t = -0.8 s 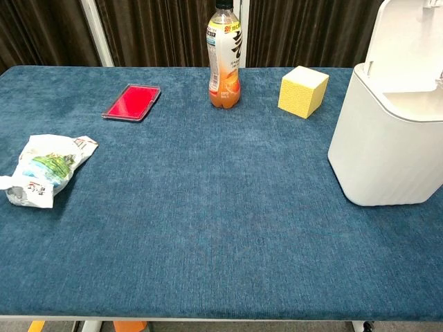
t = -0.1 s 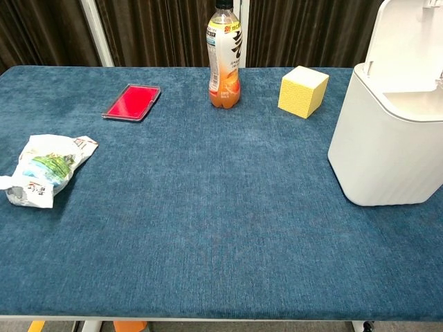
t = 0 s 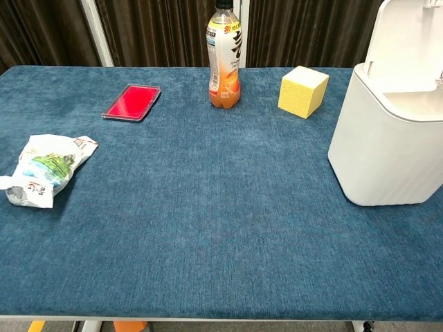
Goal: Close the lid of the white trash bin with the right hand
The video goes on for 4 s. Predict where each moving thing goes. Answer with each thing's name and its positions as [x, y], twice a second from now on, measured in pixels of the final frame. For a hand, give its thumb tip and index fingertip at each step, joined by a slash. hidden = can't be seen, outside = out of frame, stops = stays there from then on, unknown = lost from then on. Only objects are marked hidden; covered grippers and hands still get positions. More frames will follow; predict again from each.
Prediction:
white trash bin lid: [410, 43] [410, 43] [410, 43] [410, 42] [411, 55] [411, 78] [411, 89] stops
right black robot hand: outside outside outside outside [379, 42]/[399, 57] [393, 72]/[423, 88] [408, 97]/[440, 109] [406, 94]/[440, 108] outside

